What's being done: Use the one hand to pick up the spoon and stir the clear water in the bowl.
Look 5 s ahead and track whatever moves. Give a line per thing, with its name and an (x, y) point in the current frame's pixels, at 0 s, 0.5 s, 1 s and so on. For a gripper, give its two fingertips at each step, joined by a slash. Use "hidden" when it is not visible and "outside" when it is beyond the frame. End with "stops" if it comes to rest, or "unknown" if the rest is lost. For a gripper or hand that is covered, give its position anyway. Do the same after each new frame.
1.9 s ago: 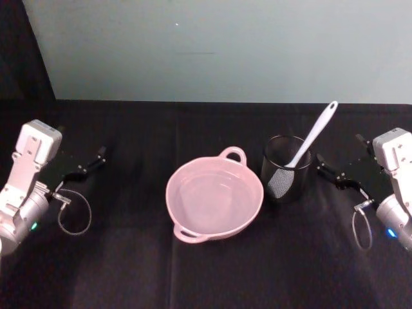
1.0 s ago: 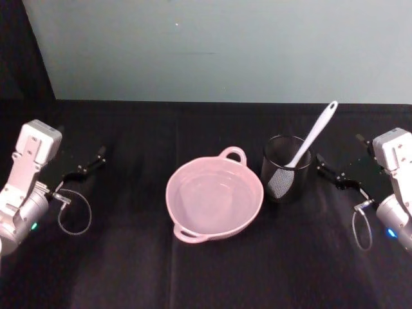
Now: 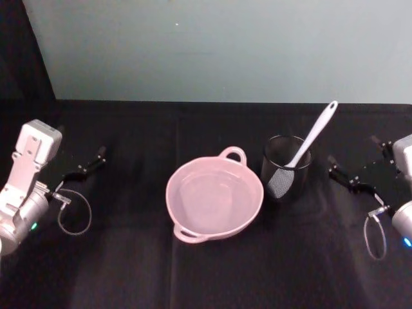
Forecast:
white silicone spoon: (301, 152) (301, 152) (301, 152) (301, 152) (301, 152) (304, 131) (306, 111) (308, 94) (308, 94) (294, 103) (258, 127)
robot's right gripper: (330, 159)/(370, 140) (317, 139)/(354, 131) (308, 114)/(337, 118) (313, 105)/(330, 111) (319, 108)/(324, 110) (320, 90)/(325, 90) (312, 54)/(317, 53) (311, 43)/(316, 41) (310, 43)/(315, 41) (300, 45)/(305, 43) (236, 64)/(241, 61)

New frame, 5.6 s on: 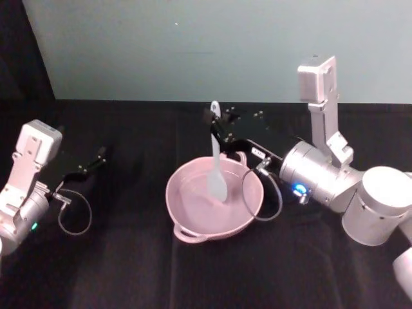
white silicone spoon: (216, 155) (221, 154) (225, 153) (230, 153) (220, 150) (211, 147) (220, 147) (219, 154) (198, 158) (202, 146) (227, 143)
robot's right gripper: (205, 114)/(210, 111) (190, 112)/(194, 110) (217, 97)/(221, 95) (225, 110)/(229, 108) (188, 125)/(192, 122) (186, 110)/(190, 108) (225, 98)/(230, 97) (216, 113)/(221, 110) (182, 118)/(187, 115) (192, 104)/(197, 101) (225, 97)/(230, 95)

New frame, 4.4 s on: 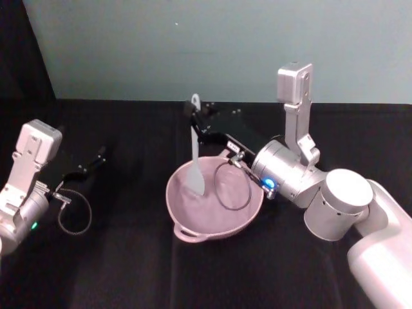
white silicone spoon: (195, 148) (229, 140) (221, 154) (209, 152) (205, 147) (236, 143) (209, 158) (221, 151) (234, 144) (239, 147) (201, 158)
robot's right gripper: (187, 106)/(192, 103) (223, 96)/(228, 94) (213, 112)/(218, 110) (182, 121)/(187, 118) (199, 105)/(203, 103) (230, 100)/(235, 98) (201, 116)/(205, 113) (180, 114)/(184, 111) (216, 101)/(221, 99) (234, 104)/(239, 102) (180, 124)/(185, 121)

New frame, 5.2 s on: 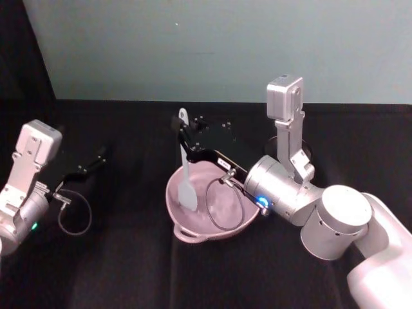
white silicone spoon: (185, 163) (216, 148) (232, 149) (206, 162) (198, 158) (215, 146) (228, 152) (201, 159) (237, 127) (273, 96) (289, 94)
robot's right gripper: (174, 121)/(179, 118) (210, 103)/(215, 101) (233, 103)/(238, 101) (195, 126)/(200, 124) (178, 117)/(183, 114) (214, 100)/(219, 98) (228, 110)/(233, 108) (180, 121)/(185, 118) (202, 96)/(207, 93) (265, 39)/(271, 35) (295, 45)/(301, 42)

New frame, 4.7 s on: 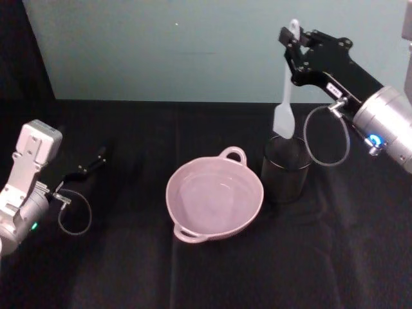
white silicone spoon: (288, 83) (289, 101) (291, 118) (291, 132) (288, 140) (289, 144) (295, 148) (301, 151) stops
robot's right gripper: (283, 34)/(289, 31) (301, 55)/(306, 53) (298, 76)/(303, 75) (297, 86)/(301, 85) (295, 95)/(299, 94) (293, 101)/(298, 100) (302, 105)/(314, 105) (312, 123)/(338, 122) (339, 151)/(377, 141) (346, 157)/(385, 142) (334, 157)/(371, 143)

